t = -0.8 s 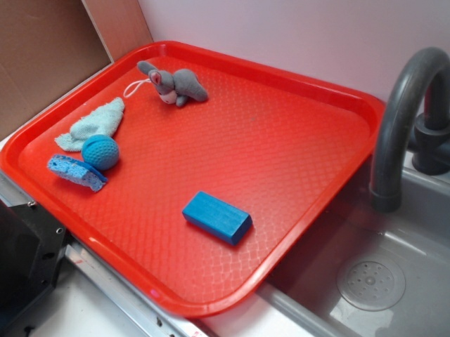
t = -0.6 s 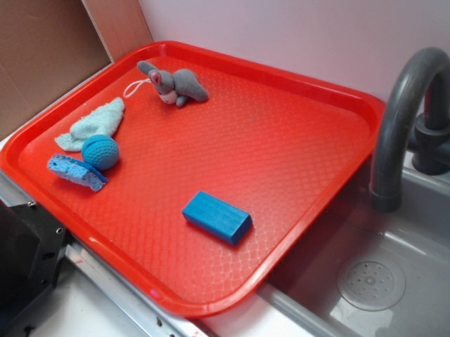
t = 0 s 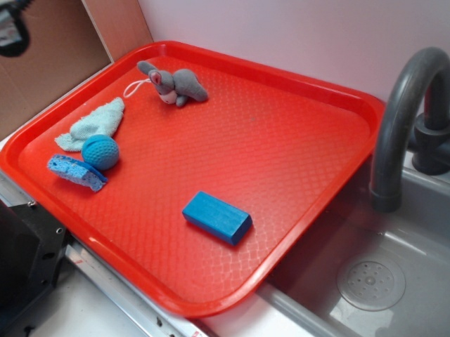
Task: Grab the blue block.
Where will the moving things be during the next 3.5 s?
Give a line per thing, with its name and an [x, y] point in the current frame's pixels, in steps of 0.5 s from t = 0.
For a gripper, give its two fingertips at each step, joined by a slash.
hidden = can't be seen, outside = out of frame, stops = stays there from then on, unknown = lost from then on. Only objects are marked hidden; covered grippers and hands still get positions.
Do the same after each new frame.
blue rectangular block: [217, 218] [217, 218] [217, 218] [217, 218] [217, 218] [217, 218] [203, 193] [145, 95]
robot's right gripper: [46, 14]/[49, 46] [154, 41]/[138, 84] [204, 93]/[175, 136] [230, 140]/[196, 184] [240, 186]/[201, 228] [238, 211]/[202, 251] [217, 205]/[194, 240] [132, 78]/[127, 100]

